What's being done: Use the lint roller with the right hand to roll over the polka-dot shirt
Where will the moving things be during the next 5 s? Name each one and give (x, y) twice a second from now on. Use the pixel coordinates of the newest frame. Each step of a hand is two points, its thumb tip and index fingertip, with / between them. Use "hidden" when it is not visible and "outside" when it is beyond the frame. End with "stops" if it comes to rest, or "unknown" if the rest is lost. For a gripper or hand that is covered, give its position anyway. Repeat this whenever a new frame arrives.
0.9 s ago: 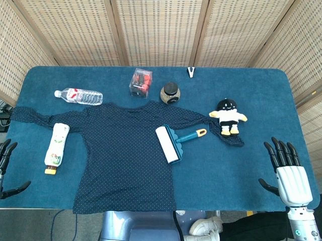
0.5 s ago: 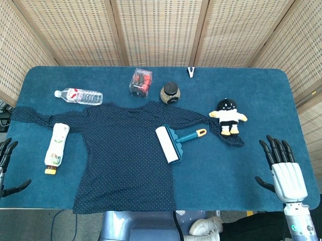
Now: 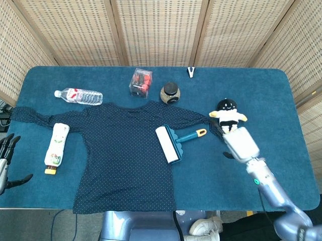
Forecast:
lint roller with teal handle: (175, 142) (175, 142) (175, 142) (175, 142) (175, 142) (170, 139) (148, 147) (133, 152) (130, 154) (140, 147) (157, 137)
left robot hand: (33, 175)/(20, 137) (30, 170)/(16, 133) (30, 169)/(17, 132) (30, 168)/(17, 132) (30, 168)/(17, 132) (31, 169)/(19, 132) (30, 168)/(18, 131) (30, 167)/(18, 130) stops
right robot hand: (224, 153)/(210, 124) (195, 148)/(182, 124) (188, 144)/(179, 125) (188, 143)/(182, 128) (189, 142)/(183, 130) (183, 138)/(178, 126) (157, 144)/(150, 135) (138, 149)/(130, 141) (134, 151)/(127, 143) (146, 145)/(138, 138) (162, 135)/(154, 126)

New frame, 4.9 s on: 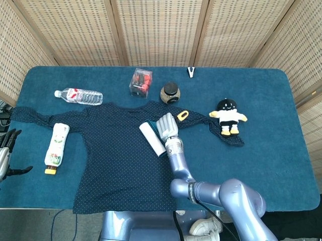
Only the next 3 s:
lint roller with teal handle: (160, 134) (145, 147) (133, 157) (148, 145) (163, 137) (166, 136) (166, 136)
right robot hand: (165, 132)/(157, 124) (150, 145)/(142, 138) (138, 156)/(129, 149) (154, 145)/(145, 137) (169, 136)/(161, 127) (184, 138)/(175, 119) (201, 143)/(190, 110)

